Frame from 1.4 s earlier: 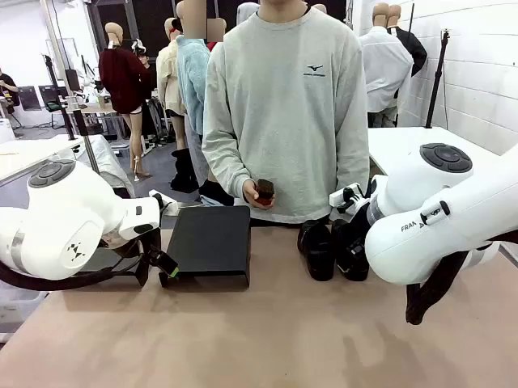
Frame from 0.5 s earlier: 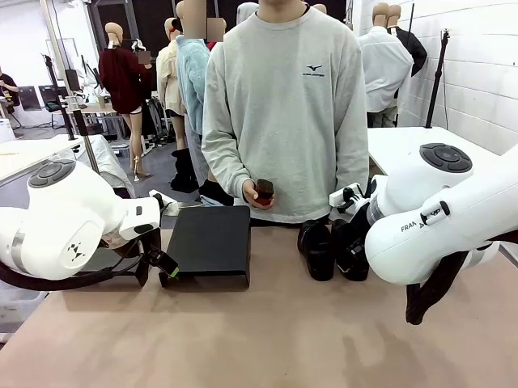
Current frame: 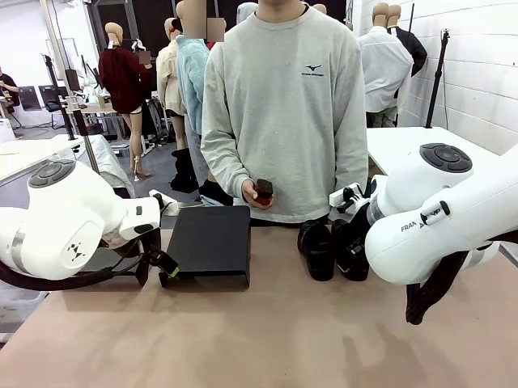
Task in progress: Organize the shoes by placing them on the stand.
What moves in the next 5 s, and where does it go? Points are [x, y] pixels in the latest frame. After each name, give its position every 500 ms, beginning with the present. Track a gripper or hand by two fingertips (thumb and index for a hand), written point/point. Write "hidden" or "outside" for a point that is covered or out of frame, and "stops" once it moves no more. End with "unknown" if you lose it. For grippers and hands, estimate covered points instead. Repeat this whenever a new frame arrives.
black leather shoe: [316, 250] [316, 250] [316, 250] [316, 250] [316, 250] [316, 250] [316, 249] [316, 247] [314, 226] [312, 180] [307, 167]
hand on the right: [331, 230]/[338, 241] [331, 230]/[337, 241] [330, 230]/[337, 241] [329, 228]/[335, 238] [320, 214]/[325, 222] [315, 209]/[319, 216] [314, 218]/[322, 224] [309, 219]/[326, 225] [309, 196]/[323, 210] [316, 153]/[315, 174] [318, 143]/[312, 167]
robot's left gripper: [174, 272]/[150, 257] [152, 229]/[127, 218] [107, 213]/[88, 205] [86, 220]/[69, 210] [80, 226]/[63, 215] stops
robot's right gripper: [368, 248]/[342, 266] [382, 215]/[354, 228] [433, 200]/[408, 201] [453, 191]/[429, 187] [447, 199]/[425, 194] [451, 197]/[428, 193] stops

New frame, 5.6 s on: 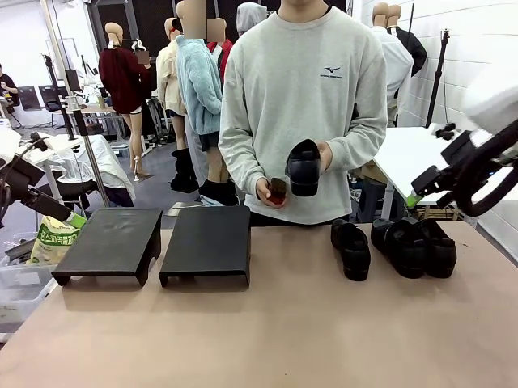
black leather shoe: [303, 167] [300, 167] [299, 167] [299, 164] [299, 159] [296, 156] [292, 158] [287, 154] [286, 150] [290, 156] [297, 164]
shoe brush with red-brown handle: [277, 191] [275, 191] [272, 191] [269, 187] [265, 182] [263, 174] [262, 162] [259, 155] [260, 154] [271, 152] [274, 143]
hand on the left: [270, 196]/[287, 199] [267, 196]/[284, 200] [266, 196]/[282, 200] [262, 190]/[278, 195] [258, 182]/[274, 189] [255, 169]/[272, 181] [255, 150]/[268, 169] [252, 135]/[261, 161] [255, 125]/[261, 152] [271, 127]/[273, 149] [271, 122]/[279, 137]
hand on the right: [316, 145]/[308, 170] [313, 145]/[305, 171] [311, 145]/[304, 171] [313, 145]/[307, 172] [315, 145]/[310, 173] [314, 145]/[309, 170] [310, 148]/[306, 168] [305, 147]/[298, 164] [306, 148]/[296, 163] [308, 149]/[300, 165] [314, 150]/[281, 166]
robot's right gripper: [439, 206]/[410, 203] [435, 212]/[404, 212] [430, 209]/[398, 211] [419, 229]/[387, 232] [417, 230]/[386, 234] [417, 230]/[386, 233] [411, 237]/[380, 241] [412, 240]/[381, 242] [404, 241]/[384, 243] [407, 244]/[387, 247] [400, 247]/[390, 249]

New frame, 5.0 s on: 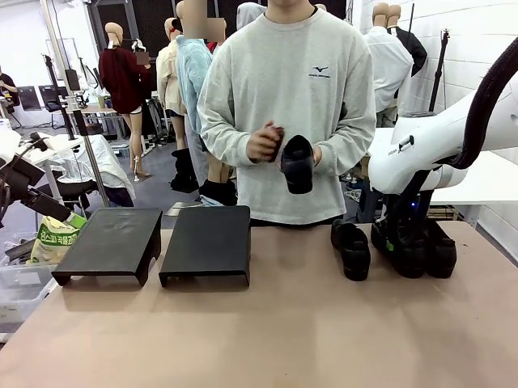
black leather shoe: [399, 247] [399, 247] [398, 246] [407, 208] [408, 227] [408, 234] [382, 259] [349, 290] [322, 314] [315, 322] [310, 327]
black leather shoe: [297, 164] [289, 157] [290, 160] [290, 157] [290, 160] [289, 154] [291, 155] [292, 158] [290, 155] stops
shoe brush with red-brown handle: [274, 143] [268, 156] [264, 151] [267, 156] [272, 140] [267, 130] [274, 129] [283, 128] stops
hand on the left: [271, 122]/[279, 137] [264, 130]/[268, 151] [262, 126]/[265, 147] [264, 130]/[268, 152] [267, 121]/[278, 137] [269, 111]/[271, 129] [278, 110]/[284, 126] [285, 108]/[298, 122] [283, 104]/[295, 116] [287, 113]/[299, 123] [287, 107]/[300, 122]
hand on the right: [314, 150]/[281, 166] [307, 150]/[296, 166] [308, 151]/[283, 165] [306, 151]/[293, 166] [306, 152]/[279, 165] [306, 149]/[293, 163] [308, 148]/[286, 163] [309, 149]/[274, 163] stops
robot's right gripper: [400, 247]/[390, 249] [394, 248]/[392, 248] [393, 248]/[392, 248] [396, 207]/[394, 207] [398, 223]/[396, 223] [400, 227]/[398, 227] [376, 248]/[374, 248] [331, 283]/[329, 283] [308, 312]/[307, 313] [298, 327]/[296, 327] [296, 325]/[277, 325]

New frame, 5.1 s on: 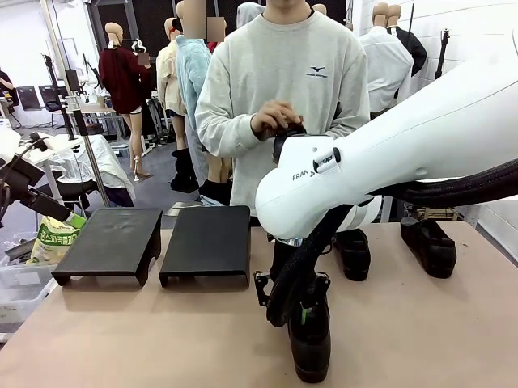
black leather shoe: [291, 152] [291, 151] [290, 149] [289, 148] [286, 146] [284, 145] [286, 147] [287, 149] [285, 148] [291, 154] [290, 146]
shoe brush with red-brown handle: [282, 127] [292, 123] [302, 119] [307, 119] [305, 123] [303, 128] [300, 121] [300, 121] [302, 134] [298, 125] [290, 128]
hand on the left: [287, 106]/[300, 121] [293, 106]/[309, 119] [298, 105]/[318, 117] [300, 106]/[322, 117] [298, 108]/[319, 120] [296, 111]/[316, 123] [293, 108]/[312, 121] [293, 109]/[312, 124] [294, 118]/[314, 135] [289, 117]/[308, 132] [283, 118]/[295, 131]
hand on the right: [308, 146]/[274, 159] [308, 146]/[275, 159] [308, 145]/[275, 159] [307, 145]/[278, 159] [305, 145]/[284, 159] [303, 145]/[291, 159] [304, 146]/[284, 160] [305, 147]/[273, 161] [305, 149]/[272, 161] [309, 146]/[274, 164] [307, 144]/[274, 159]
robot's left gripper: [81, 225]/[64, 215] [81, 225]/[64, 215] [81, 225]/[64, 215] [81, 225]/[64, 215] [85, 223]/[69, 213] [137, 225]/[114, 218] [134, 234]/[110, 226] [200, 286]/[165, 276] [219, 281]/[180, 277] [240, 273]/[195, 269] [278, 314]/[232, 312]
robot's right gripper: [298, 323]/[274, 323] [309, 310]/[265, 309] [309, 310]/[265, 309] [312, 298]/[268, 297] [391, 250]/[344, 249] [452, 260]/[401, 252] [456, 263]/[404, 254] stops

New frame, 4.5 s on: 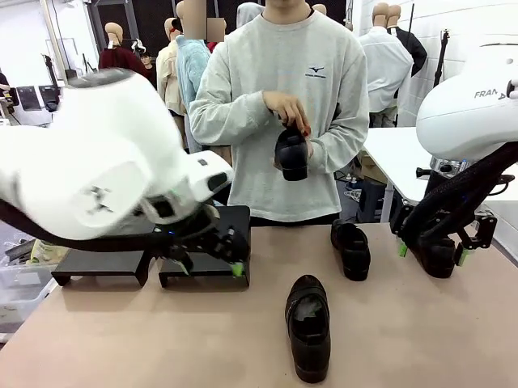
black leather shoe: [291, 154] [290, 146] [288, 139] [291, 137] [285, 134] [289, 133] [287, 133] [286, 128] [288, 128] [291, 128] [285, 128]
shoe brush with red-brown handle: [298, 125] [290, 128] [282, 130] [259, 161] [276, 106] [255, 176] [259, 137] [264, 174] [270, 164] [277, 162] [272, 161]
hand on the left: [289, 117]/[308, 132] [283, 118]/[295, 131] [277, 118]/[282, 131] [253, 151]/[262, 165] [273, 95]/[272, 112] [248, 163]/[253, 179] [254, 123]/[255, 142] [257, 162]/[264, 179] [260, 158]/[275, 170] [266, 156]/[282, 169] [261, 157]/[279, 169]
hand on the right: [309, 146]/[274, 164] [307, 144]/[274, 159] [305, 142]/[274, 154] [308, 141]/[275, 153] [303, 141]/[279, 157] [306, 141]/[274, 150] stops
robot's left gripper: [240, 273]/[195, 269] [278, 314]/[232, 312] [300, 315]/[254, 315] [306, 316]/[260, 317] [300, 329]/[255, 326] [312, 334]/[271, 331] [305, 337]/[285, 336] [297, 338]/[295, 338] stops

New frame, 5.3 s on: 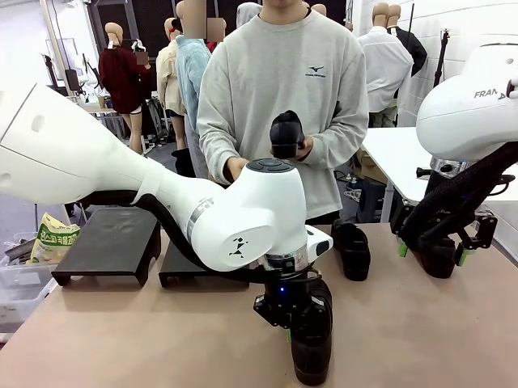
black leather shoe: [311, 331] [304, 325] [265, 298] [208, 275] [151, 252] [95, 230] [97, 221] [99, 220] [98, 219] [97, 221] [98, 224]
black leather shoe: [287, 135] [286, 126] [288, 131] [282, 133] [287, 136] [295, 139] [302, 145] [291, 151] [287, 152] [288, 156] [289, 166]
shoe brush with red-brown handle: [264, 172] [271, 158] [263, 172] [277, 159] [276, 158] [271, 159] [247, 161] [256, 171] [253, 175] stops
hand on the left: [253, 165]/[270, 178] [264, 154]/[280, 166] [256, 169]/[273, 179] [274, 159]/[288, 169] [274, 160]/[288, 167] [270, 163]/[285, 168] [237, 163]/[257, 171] [247, 170]/[268, 178] [245, 172]/[263, 181] stops
hand on the right: [304, 141]/[272, 151] [305, 140]/[273, 149] [305, 143]/[273, 149] [301, 144]/[276, 156] [305, 145]/[282, 160] [312, 147]/[289, 165] [322, 147]/[288, 160] [308, 145]/[296, 167] [302, 138]/[296, 168] [302, 139]/[296, 170] [302, 145]/[295, 175]
robot's left gripper: [296, 338]/[294, 338] [294, 335]/[292, 335] [246, 304]/[244, 304] [178, 281]/[176, 281] [168, 280]/[166, 280] [71, 237]/[69, 237] [71, 230]/[69, 230] [71, 226]/[70, 226] [78, 227]/[77, 227] [78, 228]/[77, 228] [71, 230]/[70, 230]

